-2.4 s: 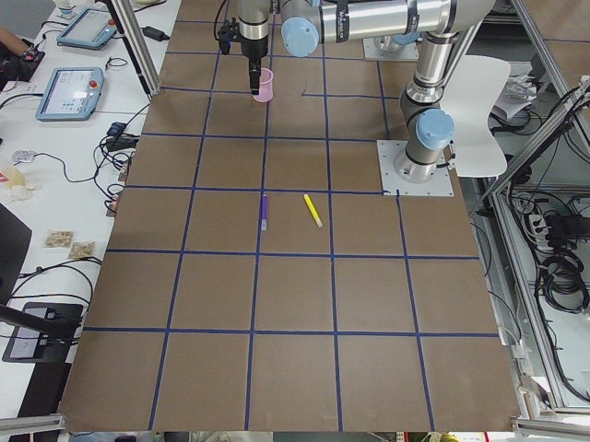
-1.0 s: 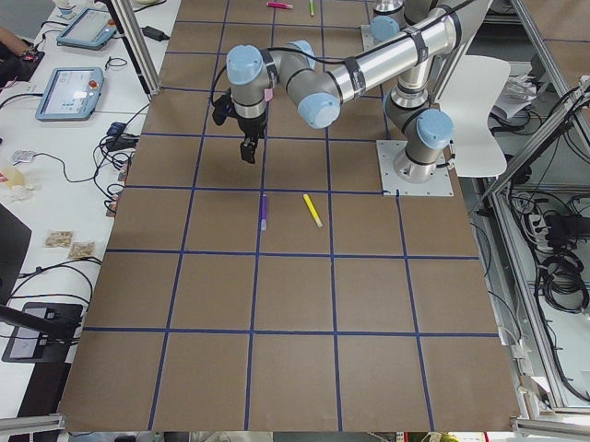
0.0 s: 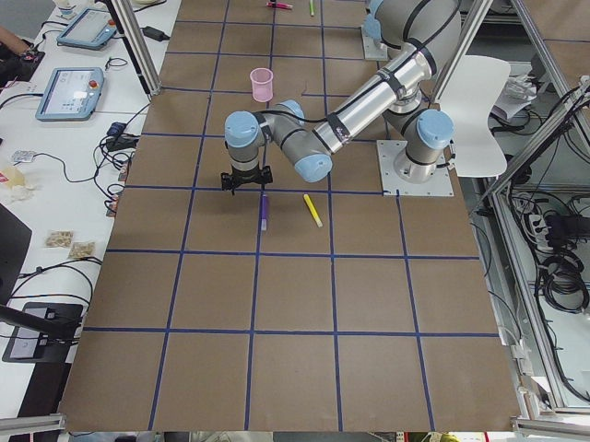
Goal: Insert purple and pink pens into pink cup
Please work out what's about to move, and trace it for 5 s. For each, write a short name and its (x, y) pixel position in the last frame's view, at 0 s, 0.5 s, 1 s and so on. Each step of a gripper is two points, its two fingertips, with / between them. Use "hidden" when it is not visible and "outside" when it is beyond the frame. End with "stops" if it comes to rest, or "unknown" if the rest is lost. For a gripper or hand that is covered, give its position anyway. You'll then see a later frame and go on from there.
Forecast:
purple pen: (265, 212) (265, 212) (265, 212) (265, 212) (265, 212) (265, 212) (265, 212) (257, 207) (245, 198) (234, 188) (231, 166)
pink pen: (279, 6) (279, 4) (279, 2) hidden hidden (264, 2) (259, 24) (256, 41) (255, 54) (255, 67) (258, 74)
left gripper: (233, 193)/(262, 189) (235, 193)/(263, 189) (236, 192)/(263, 189) (240, 193)/(267, 191) (245, 196)/(272, 195) (249, 199)/(276, 199) (256, 200)/(271, 200) (252, 194)/(262, 195) (243, 184)/(250, 185) (235, 173)/(240, 174) (231, 151)/(236, 151)
right gripper: (274, 6)/(274, 3) (274, 5)/(274, 2) (275, 4)/(275, 1) outside outside (261, 4)/(262, 1) (255, 26)/(257, 23) (253, 42)/(255, 38) (252, 54)/(254, 51) (252, 64)/(254, 61) (253, 63)/(256, 58)

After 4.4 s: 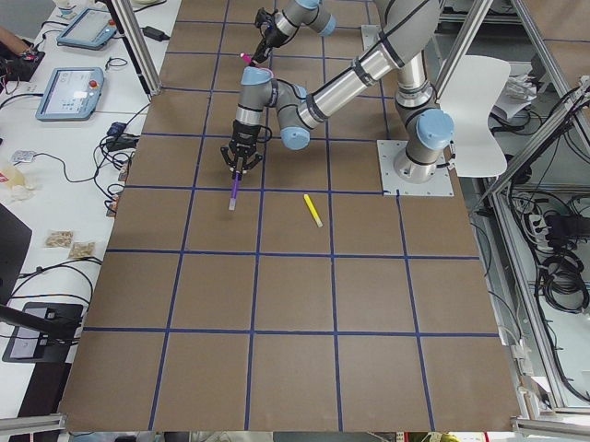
purple pen: (234, 192) (231, 169) (228, 147) (234, 114) (239, 83) (244, 73) (251, 76) (258, 79) (261, 81) stops
pink pen: (254, 65) (257, 73) (260, 81) stops
left gripper: (235, 176)/(241, 177) (231, 154)/(236, 155) (228, 132)/(232, 133) (232, 99)/(237, 99) (235, 69)/(239, 69) (240, 60)/(243, 59) (247, 64)/(249, 62) (254, 67)/(256, 65) (258, 71)/(260, 67) (260, 75)/(262, 69) (262, 78)/(264, 70)

